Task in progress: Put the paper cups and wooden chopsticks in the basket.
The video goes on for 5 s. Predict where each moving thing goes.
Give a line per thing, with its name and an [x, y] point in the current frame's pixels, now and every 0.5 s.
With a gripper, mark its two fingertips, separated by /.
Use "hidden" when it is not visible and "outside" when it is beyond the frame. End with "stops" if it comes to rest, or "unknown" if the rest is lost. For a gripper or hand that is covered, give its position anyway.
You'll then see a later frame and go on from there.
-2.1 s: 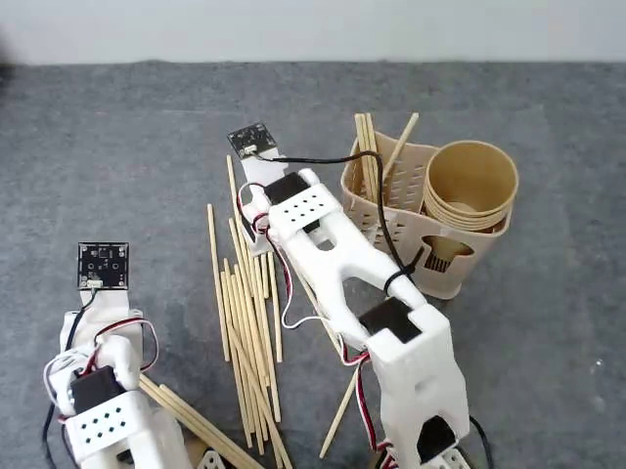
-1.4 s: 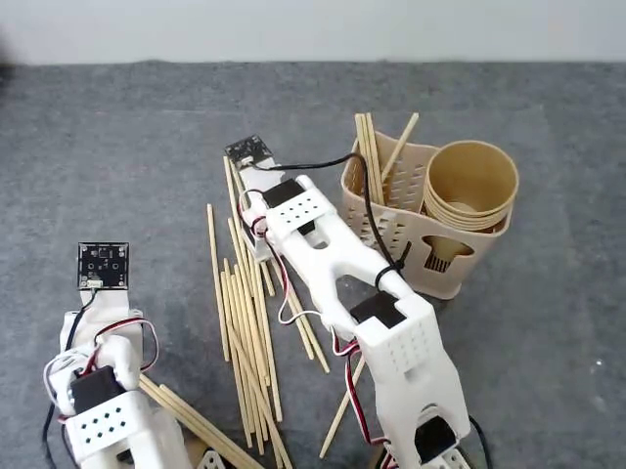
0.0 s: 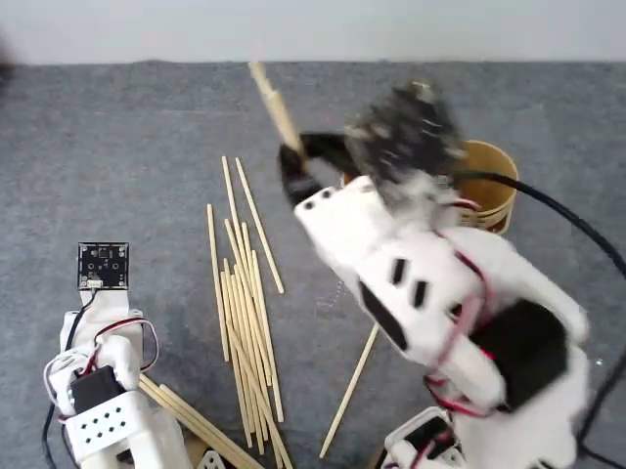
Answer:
wooden chopstick: [311, 178] [345, 150] [379, 122] [392, 83] [381, 161] [372, 181] stops
wooden chopstick: [291, 142] [333, 103] [375, 64] [391, 34] [387, 151] [377, 182] stops
wooden chopstick: [256, 301] [256, 301] [256, 301] [256, 301] [256, 301] [256, 301] [256, 301] [258, 302] [260, 304] [268, 300] [278, 286]
wooden chopstick: [266, 336] [266, 336] [266, 336] [266, 336] [266, 336] [266, 336] [266, 336] [268, 337] [272, 338] [291, 344] [309, 351]
wooden chopstick: [218, 282] [218, 282] [218, 282] [218, 282] [218, 282] [218, 282] [218, 282] [212, 283] [202, 284] stops
right gripper: [290, 149]/[304, 143] [329, 117]/[344, 111] [369, 85]/[384, 80] [381, 36]/[399, 32] [382, 83]/[411, 74] [321, 150]/[358, 137] [260, 244]/[292, 230] [245, 281]/[269, 270] [248, 285]/[262, 278] [254, 283]/[264, 278] [264, 274]/[272, 270]

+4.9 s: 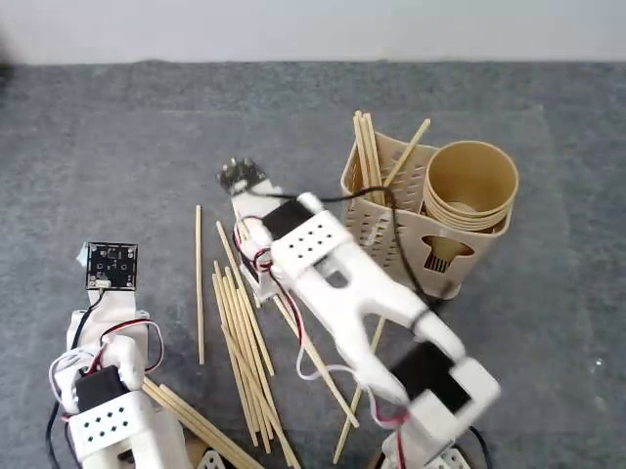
wooden chopstick: [277, 295] [299, 206] [353, 93] [392, 89] [378, 152] [370, 191] stops
wooden chopstick: [242, 236] [242, 236] [242, 236] [242, 236] [242, 236] [242, 236] [242, 236] [242, 236] [242, 238] [242, 243] [247, 223]
wooden chopstick: [260, 225] [260, 225] [260, 225] [260, 225] [260, 225] [260, 225] [260, 225] [260, 225] [257, 228] [246, 242] [251, 222]
wooden chopstick: [309, 351] [309, 351] [309, 351] [309, 351] [309, 351] [309, 351] [309, 351] [309, 351] [307, 353] [301, 363] [303, 362]
wooden chopstick: [266, 407] [266, 407] [266, 407] [266, 407] [266, 407] [266, 407] [266, 407] [266, 407] [266, 409] [260, 419] [244, 438]
right gripper: [259, 281]/[267, 278] [292, 206]/[303, 200] [347, 102]/[361, 97] [377, 95]/[395, 90] [349, 167]/[376, 158] [313, 233]/[345, 219] [269, 263]/[298, 249] [241, 251]/[267, 237] [233, 247]/[255, 235] [240, 245]/[249, 240] [245, 225]/[255, 219]

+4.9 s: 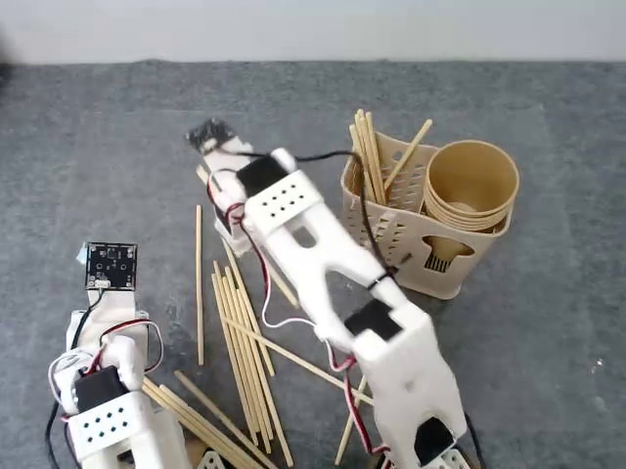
wooden chopstick: [246, 237] [254, 167] [343, 88] [376, 68] [371, 73] [388, 123] [374, 176] stops
wooden chopstick: [249, 236] [259, 166] [347, 88] [380, 68] [375, 73] [395, 125] [386, 181] stops
right gripper: [242, 234]/[250, 229] [260, 186]/[273, 178] [338, 112]/[356, 106] [371, 127]/[389, 121] [366, 107]/[382, 102] [391, 120]/[417, 115] [357, 167]/[399, 155] [295, 242]/[332, 227] [268, 276]/[300, 260] [241, 309]/[268, 292] [233, 323]/[253, 309]
left gripper: [113, 330]/[125, 330] [113, 330]/[125, 330] [113, 330]/[125, 330] [113, 330]/[125, 330] [113, 330]/[125, 330] [113, 330]/[125, 330] [111, 331]/[123, 331] [106, 333]/[118, 333] [100, 336]/[112, 336] [94, 339]/[106, 338] [91, 341]/[103, 340]

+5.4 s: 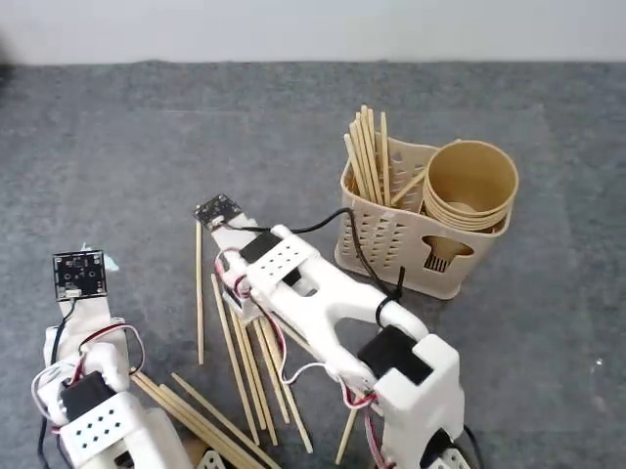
wooden chopstick: [251, 295] [253, 291] [251, 281] [234, 237] [244, 164] [317, 68] [422, 30] [416, 67] [388, 140] [378, 177] [378, 177]
wooden chopstick: [277, 367] [285, 362] [289, 355] [289, 330] [293, 257] [333, 154] [409, 103] [408, 125] [388, 163] [380, 180] [380, 180]
wooden chopstick: [309, 350] [295, 372] [299, 368] [303, 355] stops
right gripper: [246, 313]/[262, 303] [251, 307]/[259, 301] [253, 301]/[261, 295] [251, 275]/[260, 269] [263, 215]/[275, 207] [316, 115]/[334, 109] [405, 55]/[426, 52] [403, 96]/[419, 94] [382, 134]/[413, 124] [339, 206]/[377, 190] [278, 306]/[308, 289]

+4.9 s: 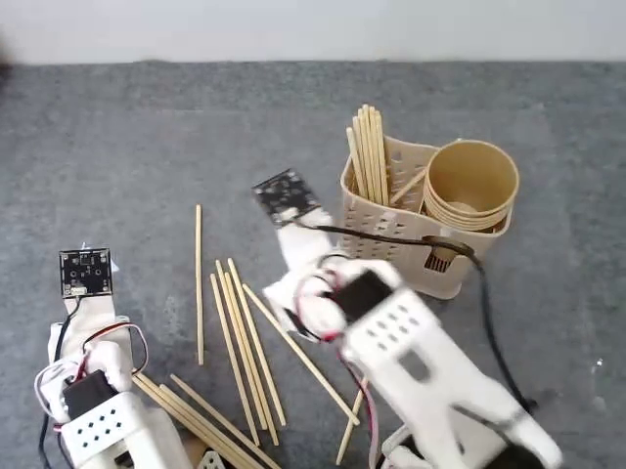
wooden chopstick: [300, 354] [300, 354] [300, 354] [293, 363] [288, 371] stops
wooden chopstick: [242, 344] [242, 344] [242, 344] [256, 338] [268, 334] [264, 334] stops
wooden chopstick: [251, 359] [251, 359] [251, 359] [262, 355] [270, 352] [263, 337] [260, 303] [296, 225] [378, 83] [373, 154] hidden
wooden chopstick: [257, 341] [257, 341] [257, 341] [268, 340] [276, 340] [269, 331] [259, 299] [294, 221] [375, 68] hidden hidden
right gripper: [283, 303]/[313, 285] [246, 329]/[273, 311] [229, 337]/[255, 318] [244, 332]/[261, 319] [256, 327]/[266, 321] [243, 310]/[252, 304] [241, 283]/[250, 275] [276, 200]/[292, 191] [365, 64]/[384, 58] [377, 85]/[407, 75] [331, 162]/[365, 151]

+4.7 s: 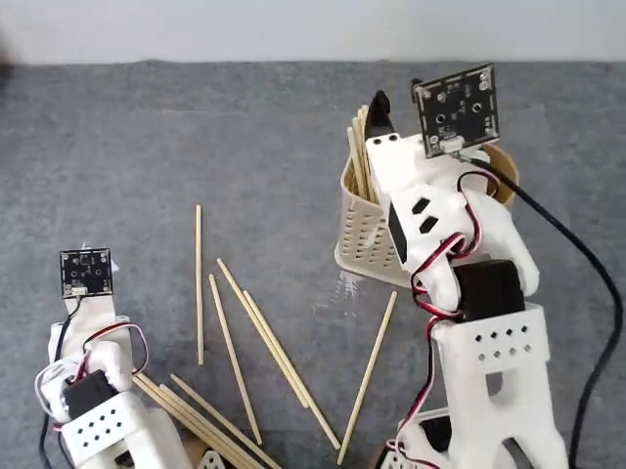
wooden chopstick: [291, 369] [291, 369] [291, 369] [291, 369] [289, 372] [286, 362] [289, 327] [328, 181] [390, 72] [394, 92] [382, 140]
wooden chopstick: [367, 378] [367, 378] [367, 378] [367, 378] [367, 378] [371, 381] [378, 388] [346, 375] [337, 371] stops
right gripper: [381, 93]/[416, 82] [303, 209]/[336, 196] [258, 310]/[283, 294] [247, 335]/[269, 319] [243, 341]/[261, 328] [250, 329]/[261, 322] [265, 294]/[274, 288] [309, 150]/[324, 144] [380, 57]/[396, 52] [376, 119]/[395, 113] [352, 215]/[376, 206]

